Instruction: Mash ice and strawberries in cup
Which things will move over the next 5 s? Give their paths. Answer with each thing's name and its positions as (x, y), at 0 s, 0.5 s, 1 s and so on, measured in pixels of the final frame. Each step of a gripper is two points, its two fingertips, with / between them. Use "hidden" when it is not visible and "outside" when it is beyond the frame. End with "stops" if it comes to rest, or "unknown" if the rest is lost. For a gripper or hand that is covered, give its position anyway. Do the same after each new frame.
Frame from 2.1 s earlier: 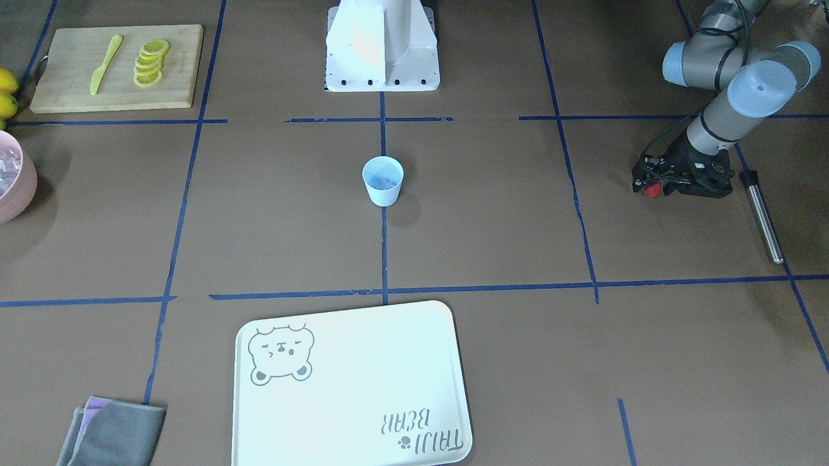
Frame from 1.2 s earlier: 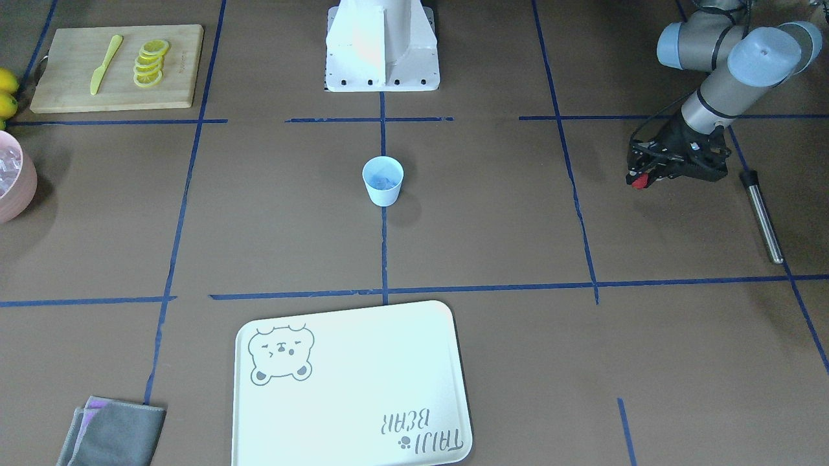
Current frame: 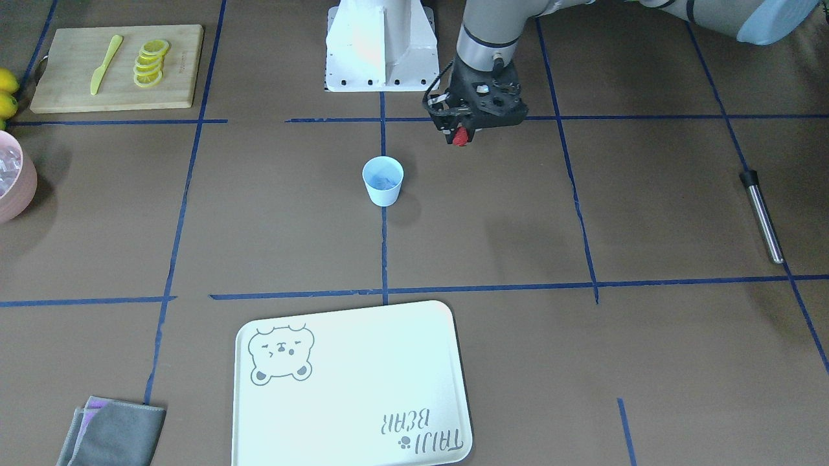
red strawberry: (460, 136) (416, 151) (385, 166) (380, 179) stops
robot's left gripper: (466, 140)/(450, 142) (406, 154)/(390, 156) (393, 162)/(378, 165) (404, 158)/(367, 164) (438, 157)/(392, 162) (545, 182)/(497, 185) (697, 213)/(643, 212) (783, 226)/(736, 226) (790, 232)/(750, 230) (791, 230)/(755, 227) (785, 228)/(757, 226)

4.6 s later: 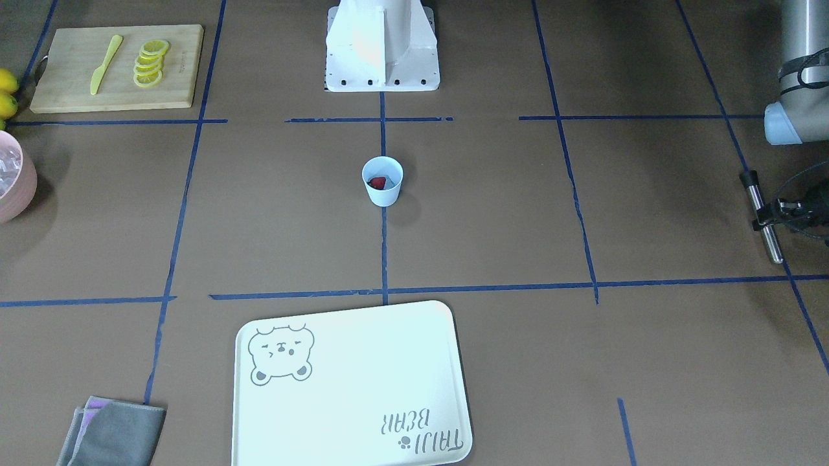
steel muddler with black tip: (763, 216) (763, 216) (763, 216) (763, 217) (763, 218) (763, 218) (759, 225) (752, 233) (672, 224) (571, 209) (469, 176)
robot's left gripper: (790, 229)/(755, 226) (785, 228)/(757, 226) (785, 229)/(757, 227) (782, 229)/(758, 228) (779, 230)/(760, 229) (775, 231)/(763, 230) (775, 235)/(763, 233) (762, 248)/(748, 239) (707, 244)/(693, 231) (565, 218)/(557, 202) (417, 154)/(413, 140)

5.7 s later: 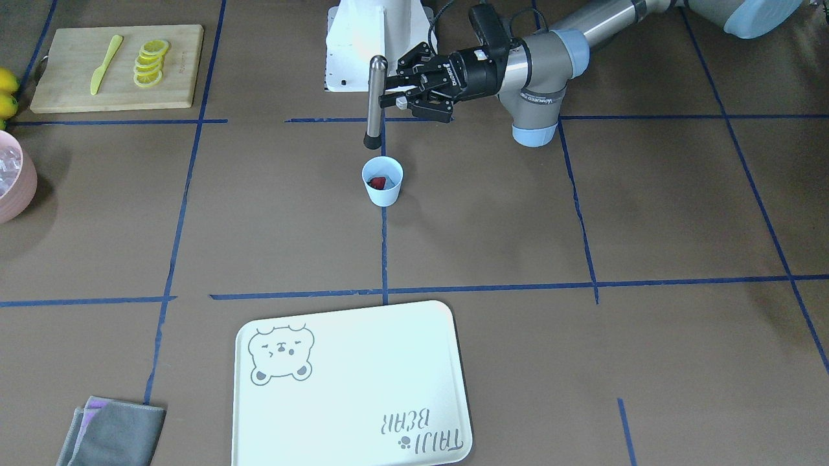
steel muddler with black tip: (374, 102) (382, 118) (390, 134) (389, 141) (388, 144) (387, 147) (387, 149) (393, 151) (411, 141) (456, 143) (538, 163)
robot's left gripper: (378, 104)/(373, 91) (389, 125)/(383, 112) (395, 140)/(389, 127) (391, 141)/(385, 128) (392, 152)/(387, 140) (390, 153)/(384, 141) (390, 147)/(384, 134) (395, 152)/(389, 138) (397, 133)/(389, 119) (438, 148)/(429, 135) (530, 173)/(518, 161)

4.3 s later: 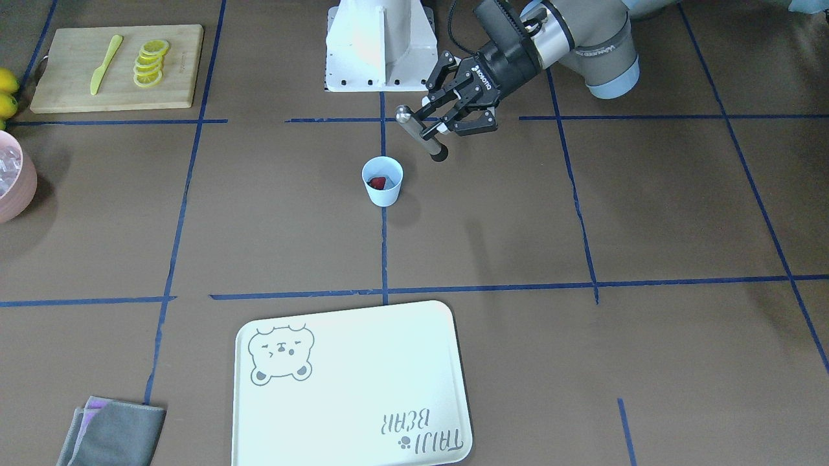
steel muddler with black tip: (422, 135) (505, 155) (587, 166) (671, 158) (754, 150) (764, 154) (760, 160) (756, 166) (744, 169) (737, 177) (736, 186)
robot's left gripper: (418, 138)/(410, 125) (485, 163)/(474, 150) (601, 187)/(587, 176) (709, 188)/(693, 180) (771, 164)/(755, 160) (782, 151)/(767, 150) (784, 169)/(770, 170) (767, 178)/(755, 179) (750, 179)/(738, 180) (747, 189)/(735, 189) (747, 200)/(733, 200)

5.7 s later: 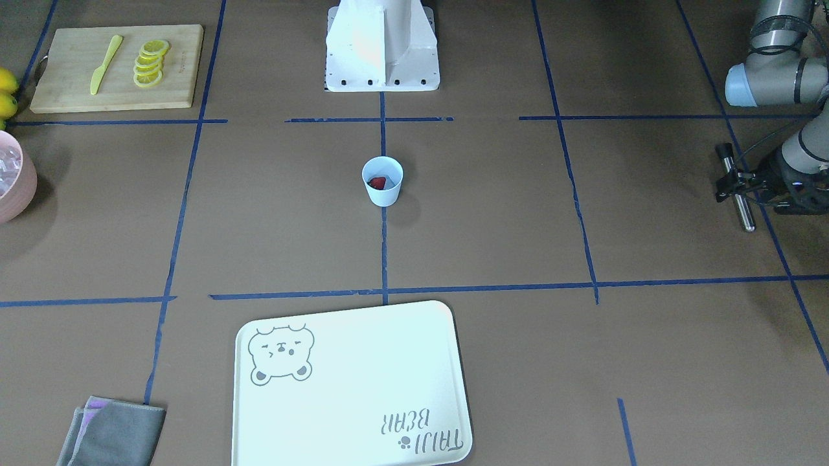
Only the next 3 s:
robot's left gripper: (762, 198)/(720, 198) (755, 197)/(713, 195) (791, 185)/(743, 180) outside/(822, 144) outside stops

